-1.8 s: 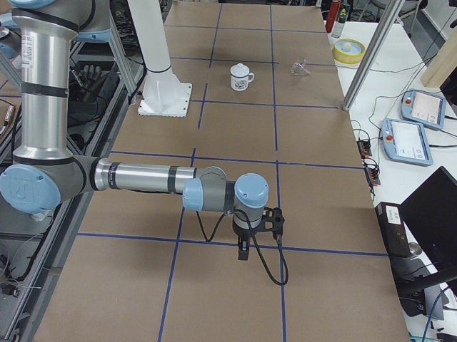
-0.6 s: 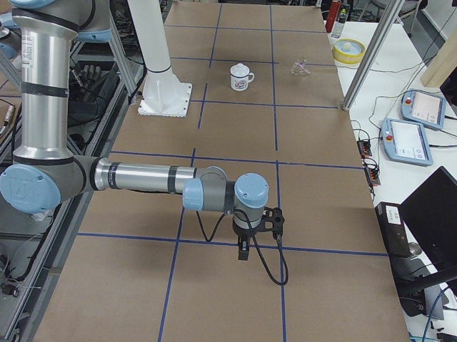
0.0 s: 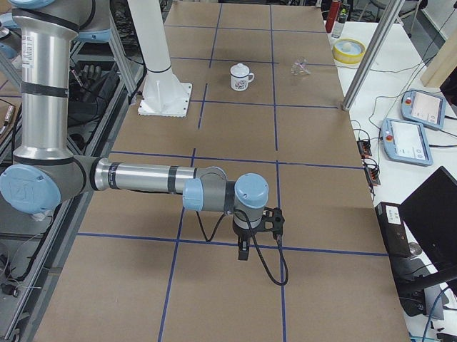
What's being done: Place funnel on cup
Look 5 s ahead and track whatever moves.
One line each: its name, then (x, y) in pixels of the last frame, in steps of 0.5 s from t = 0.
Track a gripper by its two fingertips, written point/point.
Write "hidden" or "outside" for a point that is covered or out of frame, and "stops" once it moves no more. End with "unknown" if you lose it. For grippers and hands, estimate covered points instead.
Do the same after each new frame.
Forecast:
white lid with knob: (240, 69) (240, 69) (240, 69) (240, 69) (240, 69) (240, 69) (240, 69) (240, 69) (240, 66) (239, 54) (236, 52)
robot's left gripper: outside (262, 21)/(265, 26) (250, 45)/(254, 53) (242, 58)/(246, 66) (242, 61)/(245, 69) (241, 62)/(243, 70) (239, 64)/(241, 72) (238, 66)/(240, 72) (239, 67)/(239, 70) (237, 50)/(238, 53) (233, 43)/(233, 46)

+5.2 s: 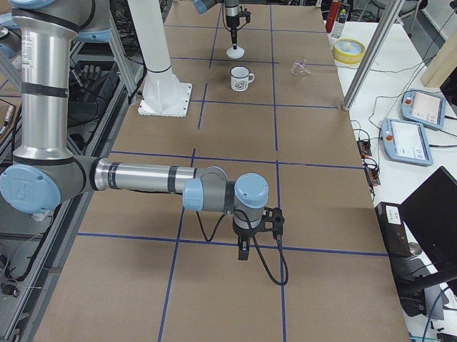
white lid with knob: (235, 51) (234, 56) (234, 61) stops
robot's left gripper: (234, 49)/(234, 51) (233, 59)/(233, 62) (233, 61)/(232, 63) (233, 62)/(233, 65) (234, 56)/(234, 62) (250, 44)/(255, 48) (264, 47)/(276, 44) (279, 59)/(292, 52) (290, 61)/(302, 54) (295, 64)/(307, 56) (297, 65)/(308, 59)

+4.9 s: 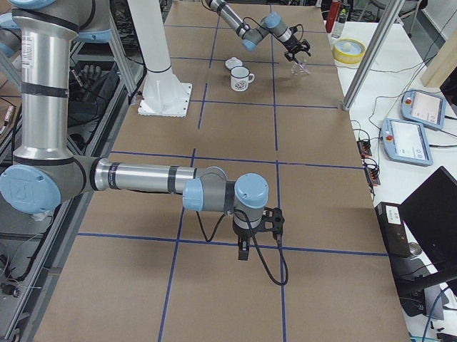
clear funnel: (300, 68) (299, 68) (302, 62) (291, 52) (277, 41) (262, 29) (251, 43) (241, 56) (235, 66) (236, 70) (238, 70)
robot's left gripper: (297, 65)/(308, 58) (303, 63)/(305, 62) (306, 59)/(307, 58) (308, 42)/(309, 42) (291, 30)/(291, 30) (272, 30)/(273, 30) (254, 49)/(254, 50) (244, 64)/(244, 64) (240, 73)/(241, 73) (241, 77)/(241, 77) (241, 77)/(242, 77)

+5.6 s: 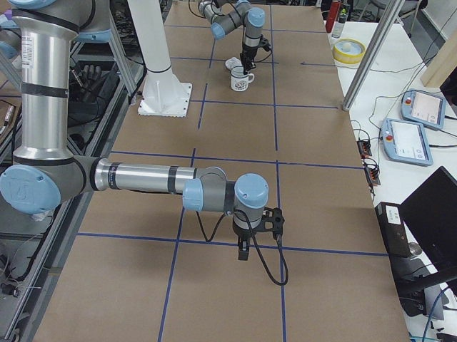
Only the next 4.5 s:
robot's left gripper: (243, 76)/(244, 76) (244, 77)/(244, 77) (244, 76)/(245, 78) (245, 63)/(251, 69) (257, 28)/(259, 34) outside/(263, 7) outside outside stops

